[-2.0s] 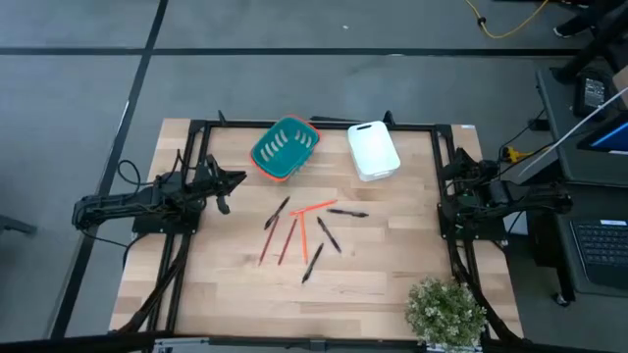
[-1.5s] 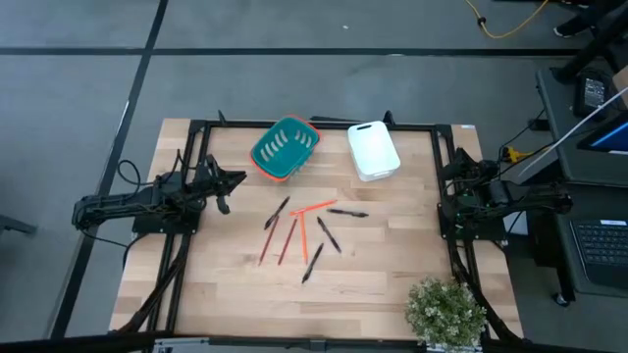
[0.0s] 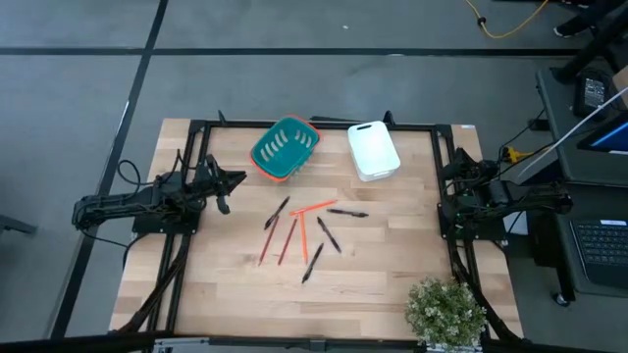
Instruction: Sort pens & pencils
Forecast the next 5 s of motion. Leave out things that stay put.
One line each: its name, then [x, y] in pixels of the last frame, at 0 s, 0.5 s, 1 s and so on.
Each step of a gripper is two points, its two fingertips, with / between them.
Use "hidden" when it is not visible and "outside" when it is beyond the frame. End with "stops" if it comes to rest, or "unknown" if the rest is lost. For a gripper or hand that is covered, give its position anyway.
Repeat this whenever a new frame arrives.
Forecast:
robot's left gripper: [247, 173]/[247, 176] [247, 173]/[247, 176] [246, 173]/[247, 176] [246, 173]/[247, 176] [246, 173]/[247, 176] [248, 181]/[249, 184] [249, 188]/[249, 191] [253, 207]/[252, 210] [255, 203]/[255, 205] [256, 194]/[256, 197] [258, 190]/[258, 193]
robot's right gripper: [458, 149]/[460, 149] [451, 150]/[453, 150] [430, 160]/[432, 159] [400, 179]/[402, 177] [388, 198]/[389, 195] [388, 220]/[388, 217] [388, 220]/[388, 217] [387, 216]/[387, 213] [387, 210]/[387, 206] [387, 202]/[387, 199] [388, 201]/[388, 197]

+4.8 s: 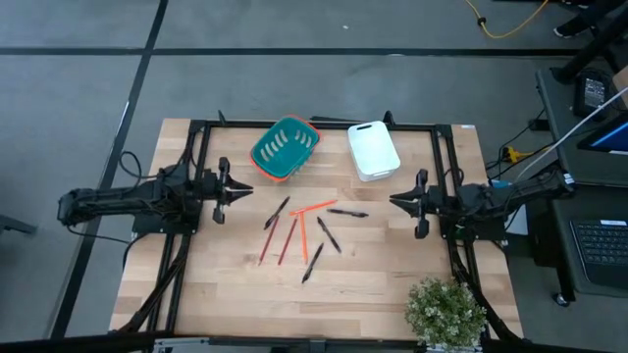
robot's left gripper: [254, 189]/[254, 192] [267, 194]/[267, 197] [274, 197]/[274, 200] stops
robot's right gripper: [390, 201]/[390, 197] [376, 199]/[377, 196] [359, 204]/[359, 201] [351, 207]/[351, 206] [349, 208]/[350, 201] [348, 212]/[349, 202] [346, 215]/[347, 206] [345, 216]/[347, 207] [346, 221]/[347, 211] stops

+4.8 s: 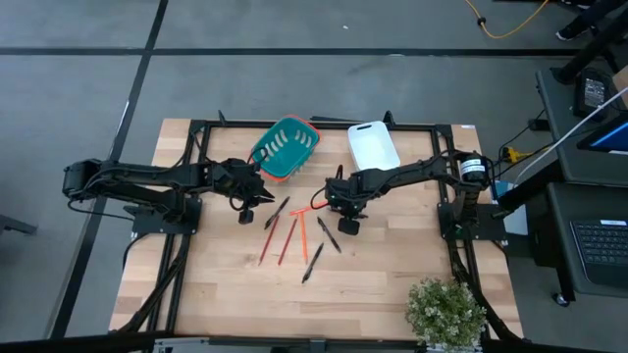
black pen: [348, 213] [349, 212] [354, 195] [358, 181] [361, 180] [371, 163] [379, 157] [379, 153] [381, 143] [378, 145] [370, 150]
robot's right gripper: [347, 217]/[348, 216] [348, 214]/[348, 213] [350, 195]/[351, 193] [355, 182]/[356, 180] [356, 178]/[357, 176] [367, 158]/[369, 157] [375, 151]/[377, 151] [375, 147]/[377, 146] [376, 139]/[378, 138] [375, 143]/[376, 142] [367, 151]/[368, 150]

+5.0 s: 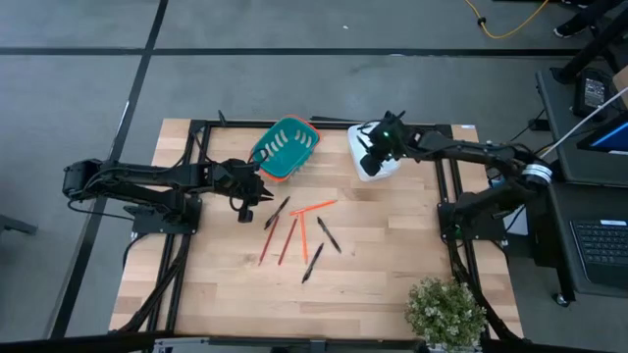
black pen: [370, 150] [369, 154] [368, 158] [367, 162] [367, 164] [367, 164] [367, 164] hidden [367, 164] stops
robot's right gripper: [367, 151]/[368, 150] [365, 157]/[366, 156] [366, 159]/[367, 158] [364, 161]/[369, 156] [360, 154]/[365, 148] [361, 159]/[366, 153] [350, 167]/[353, 163] [344, 186]/[346, 182] [341, 203]/[343, 198] [342, 217]/[343, 211] [343, 225]/[344, 220]

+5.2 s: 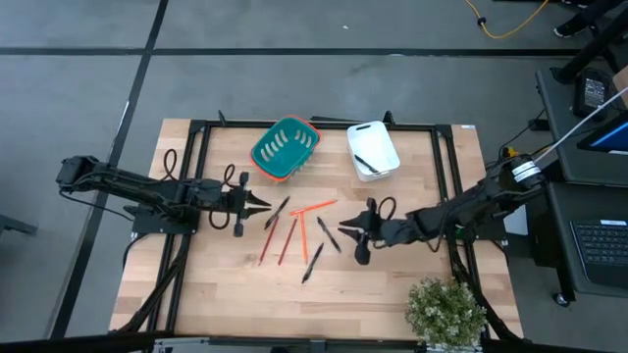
robot's right gripper: [337, 230]/[338, 225] [332, 236]/[334, 231] [328, 232]/[331, 227] [329, 234]/[335, 227] [330, 241]/[334, 235] [327, 242]/[332, 235] [327, 237]/[331, 230] [325, 237]/[329, 230] [329, 239]/[333, 232] [333, 236]/[333, 235] [333, 234]/[334, 233]

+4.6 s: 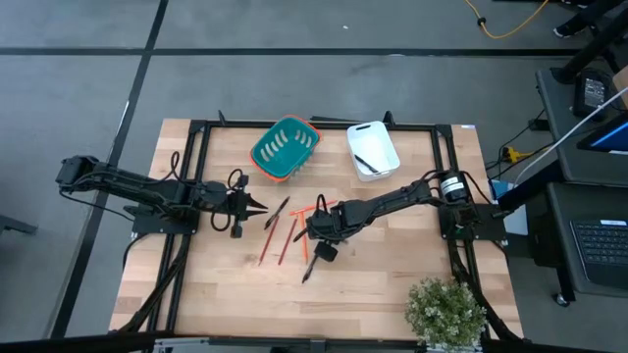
black pen: [332, 231] [332, 224] [332, 217] [338, 212] [348, 211] [354, 208] [363, 199] [369, 183] [376, 168] [377, 151] [370, 151]
robot's right gripper: [333, 236]/[333, 235] [332, 233]/[333, 232] [330, 218]/[331, 217] [342, 214]/[343, 212] [349, 208]/[349, 207] [351, 204]/[352, 203] [358, 193]/[359, 192] [372, 175]/[374, 174] [372, 162]/[373, 161] [373, 147]/[374, 146] [366, 149]/[367, 148]

